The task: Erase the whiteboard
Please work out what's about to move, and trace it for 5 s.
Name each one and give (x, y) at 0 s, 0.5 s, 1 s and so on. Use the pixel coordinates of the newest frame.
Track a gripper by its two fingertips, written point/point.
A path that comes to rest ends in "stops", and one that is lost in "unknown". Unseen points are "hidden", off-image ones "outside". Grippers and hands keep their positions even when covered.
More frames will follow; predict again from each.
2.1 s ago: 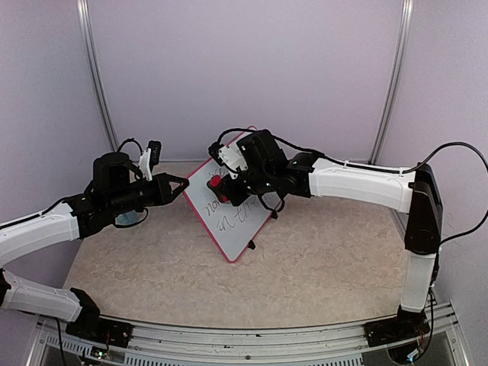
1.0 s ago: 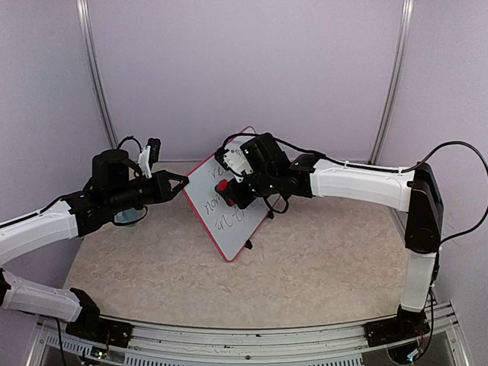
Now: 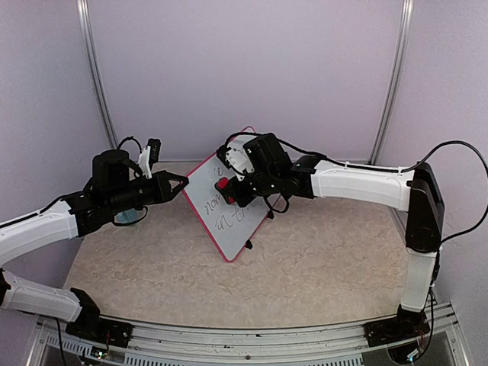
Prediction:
red and black eraser: (226, 191) (222, 184) (227, 193) (224, 186) (223, 184) (224, 183) (219, 167) (220, 168) (221, 168) (230, 193) (229, 195)
robot's left gripper: (186, 181)/(187, 180) (187, 181)/(188, 181) (184, 182)/(185, 182) (183, 183)/(184, 183) (181, 185)/(182, 184) (179, 183)/(188, 181) (185, 175)/(199, 171) (194, 178)/(198, 178) stops
robot's right gripper: (225, 191)/(228, 189) (218, 172)/(221, 170) (228, 192)/(231, 190) (218, 167)/(222, 165) (228, 194)/(231, 192) (221, 178)/(225, 176) (221, 174)/(224, 172) (230, 199)/(233, 196) (223, 171)/(227, 169) (228, 193)/(231, 191) (229, 190)/(232, 188)

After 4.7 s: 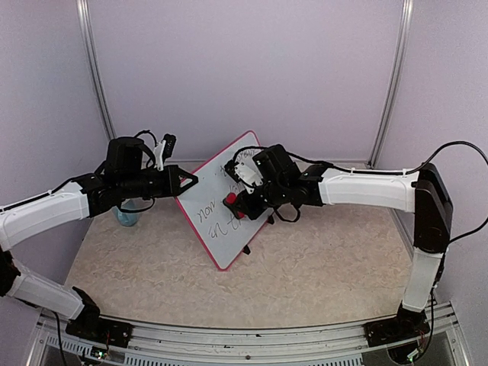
red and black eraser: (234, 206) (227, 189) (222, 183) (219, 194) (216, 194) (225, 183) (224, 182) (226, 186) (224, 176) stops
robot's right gripper: (235, 205)/(238, 203) (221, 165)/(224, 163) (227, 191)/(230, 189) (213, 199)/(216, 196) (220, 190)/(224, 188) (225, 184)/(228, 182) (224, 181)/(227, 179) (226, 182)/(229, 180) (227, 182)/(230, 180) (226, 178)/(229, 176) (230, 182)/(233, 180)

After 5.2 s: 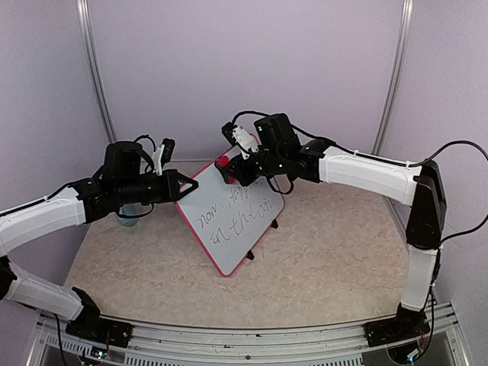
red and black eraser: (225, 169) (235, 188) (230, 173) (235, 184) (231, 171) (238, 182) (238, 183) (239, 183) (240, 184) (242, 186) (239, 176)
robot's right gripper: (227, 169)/(230, 167) (235, 189)/(238, 187) (229, 172)/(233, 170) (236, 185)/(239, 183) (232, 171)/(235, 169) (236, 181)/(239, 179) (234, 173)/(237, 172) (236, 178)/(239, 176) (236, 174)/(239, 172) (236, 172)/(239, 171) (240, 178)/(243, 176)

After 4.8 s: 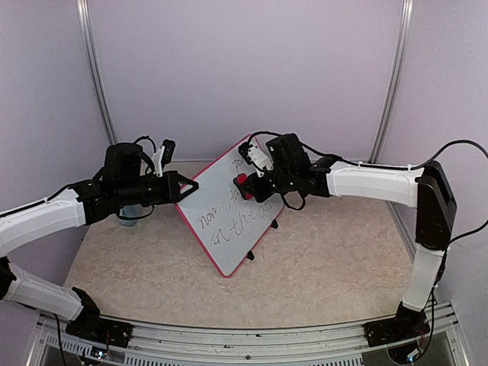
red and black eraser: (243, 187) (233, 162) (243, 180) (238, 169) (239, 170) (239, 164) (242, 173) (245, 180) (248, 182) (250, 185) (247, 177)
robot's right gripper: (243, 187)/(246, 185) (234, 162)/(237, 160) (243, 181)/(246, 179) (235, 160)/(238, 159) (239, 173)/(243, 171) (239, 168)/(242, 167) (239, 168)/(242, 166) (247, 187)/(250, 186) (237, 161)/(240, 159) (250, 186)/(253, 184) (240, 163)/(244, 161)

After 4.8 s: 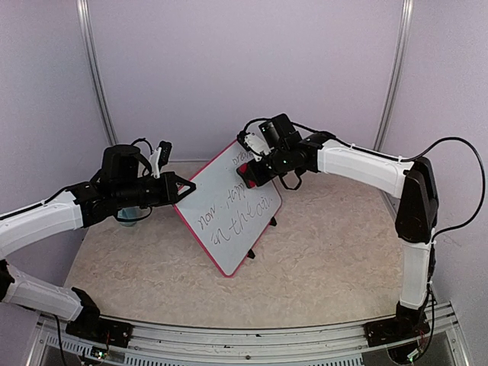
red and black eraser: (246, 175) (248, 180) (249, 179) (243, 166) (249, 177) (243, 160) (252, 181) (252, 174) (253, 161) (247, 148) (247, 160)
robot's left gripper: (193, 187)/(194, 187) (194, 187)/(194, 187) (194, 187)/(195, 187) (194, 187)/(195, 187) (194, 187)/(195, 187) (194, 189)/(195, 188) (194, 189)/(195, 189) (196, 173)/(207, 169) (199, 159)/(216, 156) (211, 162)/(220, 160) (217, 164)/(218, 164)
robot's right gripper: (246, 176)/(249, 174) (241, 167)/(244, 165) (249, 181)/(252, 179) (242, 164)/(245, 162) (250, 181)/(253, 180) (241, 156)/(244, 155) (251, 183)/(254, 181) (252, 174)/(255, 172) (256, 160)/(259, 159) (247, 149)/(250, 148) (245, 161)/(248, 160)

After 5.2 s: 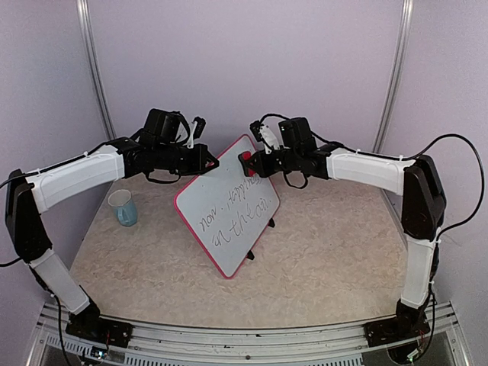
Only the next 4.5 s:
red and black eraser: (247, 164) (248, 159) (248, 153) (252, 161) (252, 149) (257, 166) (262, 172) (266, 174) (261, 156) (266, 170)
robot's left gripper: (217, 164)/(218, 164) (219, 164)/(220, 164) (222, 164)/(224, 164) (223, 163)/(225, 163) stops
robot's right gripper: (247, 164)/(250, 163) (248, 158)/(250, 156) (251, 163)/(253, 162) (253, 161)/(256, 161) (251, 149)/(254, 148) (260, 180)/(263, 179) (258, 152)/(260, 151) (266, 177)/(268, 176) (260, 153)/(263, 152) (266, 177)/(269, 176)

